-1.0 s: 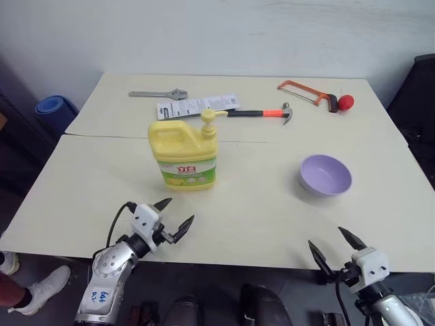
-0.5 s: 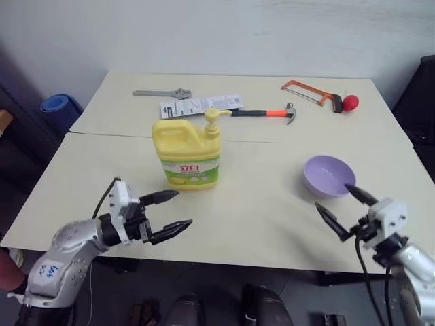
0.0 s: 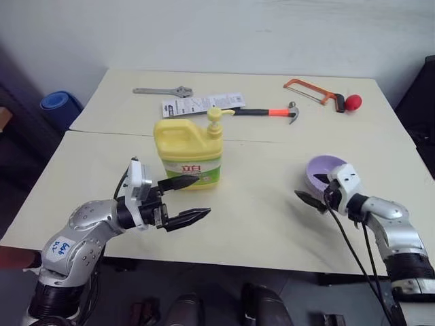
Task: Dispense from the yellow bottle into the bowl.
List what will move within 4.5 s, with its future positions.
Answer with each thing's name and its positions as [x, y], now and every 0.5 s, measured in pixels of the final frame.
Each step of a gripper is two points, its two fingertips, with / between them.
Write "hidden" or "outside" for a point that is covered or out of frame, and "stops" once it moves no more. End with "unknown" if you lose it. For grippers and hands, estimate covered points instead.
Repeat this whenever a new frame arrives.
purple bowl: [328, 176] [316, 156] [279, 130] [255, 128] [249, 122] [248, 123] [246, 122] [245, 122] [274, 137] [318, 175]
left gripper: [200, 178]/[211, 209] [194, 153]/[205, 181] [202, 105]/[208, 120] [223, 93]/[225, 96] [228, 99]/[230, 103] [229, 103]/[231, 105] [227, 105]/[229, 109] [226, 107]/[228, 110] [181, 81]/[184, 85] [155, 187]/[157, 190]
right gripper: [294, 191]/[313, 175] [290, 171]/[299, 164] [262, 149]/[269, 142] [241, 149]/[247, 140] [237, 145]/[242, 137] [235, 144]/[241, 136] [233, 144]/[239, 136] [232, 144]/[238, 136] [259, 155]/[265, 147] [298, 189]/[304, 184]

